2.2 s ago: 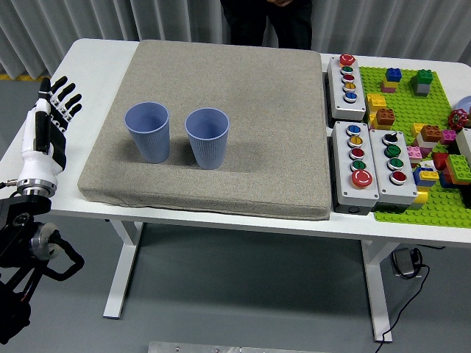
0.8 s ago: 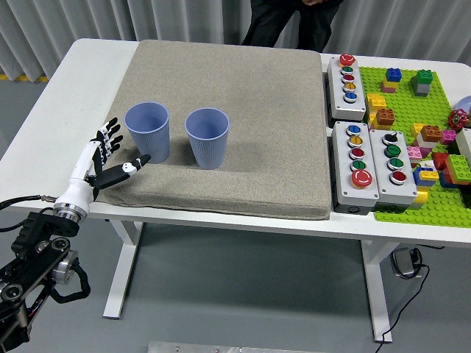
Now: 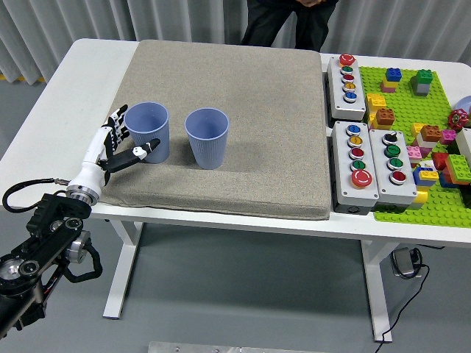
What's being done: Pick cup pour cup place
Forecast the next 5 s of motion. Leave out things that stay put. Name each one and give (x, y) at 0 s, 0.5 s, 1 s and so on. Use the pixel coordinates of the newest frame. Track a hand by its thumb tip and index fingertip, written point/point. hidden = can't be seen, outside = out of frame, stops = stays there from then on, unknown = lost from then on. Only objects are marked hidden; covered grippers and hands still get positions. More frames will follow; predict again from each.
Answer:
blue ribbed cup: (149, 132) (149, 132) (149, 132) (151, 132) (152, 134) (150, 134) (146, 129) (147, 121) (157, 101) (166, 88) (171, 87)
white and black robot hand: (158, 141)/(126, 107) (164, 139)/(133, 105) (168, 140)/(139, 108) (171, 140)/(145, 114) (172, 139)/(147, 115) (170, 137)/(144, 114) (166, 132)/(138, 107) (169, 126)/(139, 97) (179, 114)/(155, 75) (185, 113)/(169, 66) (186, 114)/(178, 64)

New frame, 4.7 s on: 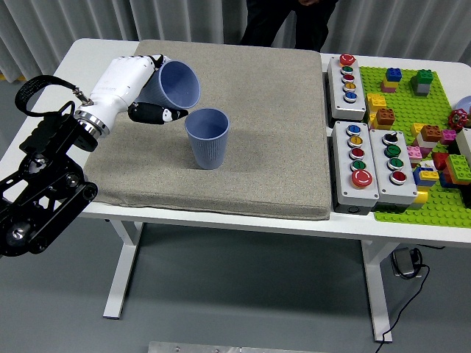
blue ribbed cup: (169, 86) (173, 88) (177, 88) (180, 91) (180, 88) (178, 87) (179, 86) (179, 86) (179, 82) (177, 76) (179, 76)
white and black robot hand: (187, 113)/(175, 63) (185, 115)/(180, 64) (189, 116)/(186, 64) (188, 119)/(190, 67) (187, 115)/(191, 63) (186, 114)/(190, 62) (186, 113)/(190, 61) (186, 113)/(191, 61) (185, 109)/(190, 57) (183, 104)/(188, 51) (183, 105)/(190, 52)

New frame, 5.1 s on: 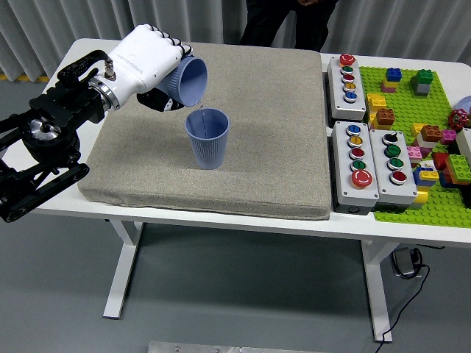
blue ribbed cup: (179, 76) (180, 74) (181, 79) (182, 78) (183, 76) (175, 69) (157, 50) (130, 68) (139, 110) (134, 123) (134, 129)
white and black robot hand: (183, 105)/(191, 52) (183, 103)/(192, 50) (183, 108)/(193, 55) (183, 107)/(194, 54) (184, 105)/(195, 52) (182, 98)/(185, 44) (176, 79)/(158, 22) (155, 76)/(122, 41) (164, 113)/(129, 85) (158, 123)/(123, 97) (158, 129)/(123, 105)
person's left hand: (305, 2)/(311, 2) (305, 2)/(311, 2) (305, 2)/(311, 2) (305, 2)/(311, 2) (305, 2)/(311, 2) (305, 2)/(311, 2) (305, 1)/(311, 1) (311, 1)/(316, 1) (325, 1)/(331, 1) (311, 4)/(321, 7) (279, 12)/(294, 20)

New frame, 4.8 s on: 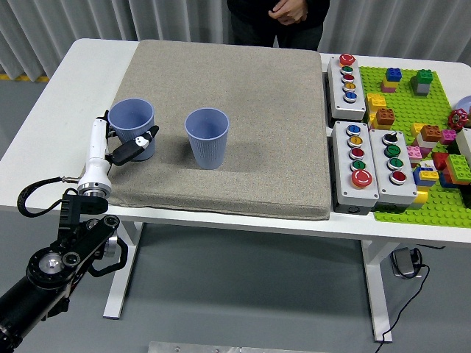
white and black robot hand: (158, 128)/(122, 104) (160, 130)/(125, 105) (161, 134)/(126, 106) (162, 136)/(126, 104) (162, 136)/(125, 103) (155, 145)/(117, 109) (142, 148)/(104, 109) (110, 120)/(84, 96) (67, 87)/(73, 88) stops
person's left hand: (291, 7)/(305, 15) (261, 20)/(277, 29) (236, 30)/(254, 38) (221, 30)/(239, 38) (212, 25)/(227, 32) (211, 24)/(226, 30) (215, 26)/(230, 33) (218, 28)/(234, 36) (220, 29)/(235, 37) stops
person's right hand: (273, 10)/(269, 15) (239, 16)/(236, 23) (212, 23)/(210, 31) (195, 28)/(194, 36) (182, 26)/(182, 35) (180, 24)/(179, 33) (183, 27)/(183, 35) (187, 30)/(187, 38) (189, 32)/(189, 39) stops

